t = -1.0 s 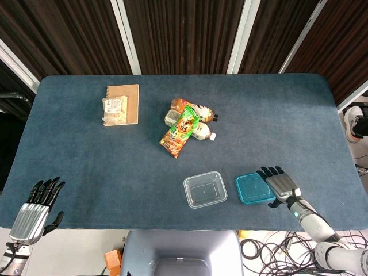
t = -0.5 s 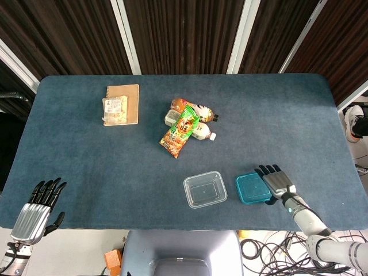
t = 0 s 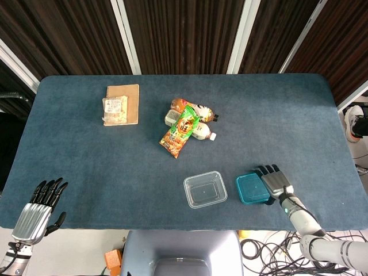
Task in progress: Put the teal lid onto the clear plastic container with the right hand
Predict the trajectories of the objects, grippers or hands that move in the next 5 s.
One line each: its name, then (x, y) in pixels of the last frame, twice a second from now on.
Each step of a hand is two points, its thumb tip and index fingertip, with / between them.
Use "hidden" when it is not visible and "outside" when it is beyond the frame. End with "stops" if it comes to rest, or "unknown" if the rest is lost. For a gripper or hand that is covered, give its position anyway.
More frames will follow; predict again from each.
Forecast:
teal lid: (255, 187) (256, 179) (240, 170) (215, 184) (210, 191) (206, 189) (205, 190) stops
right hand: (266, 202)/(255, 171) (265, 195)/(256, 162) (248, 187)/(241, 151) (225, 200)/(215, 165) (220, 206)/(209, 172) (217, 205)/(208, 171) (216, 205)/(206, 171) (216, 207)/(205, 174) (217, 207)/(205, 172) (213, 204)/(199, 175) (204, 196)/(194, 182)

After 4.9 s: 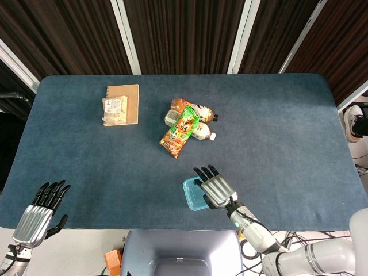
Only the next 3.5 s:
right hand: (204, 196)/(194, 182) (203, 196)/(194, 182) (202, 195)/(193, 183) (208, 204)/(198, 192) (211, 211)/(201, 200) (208, 211)/(199, 200) stops

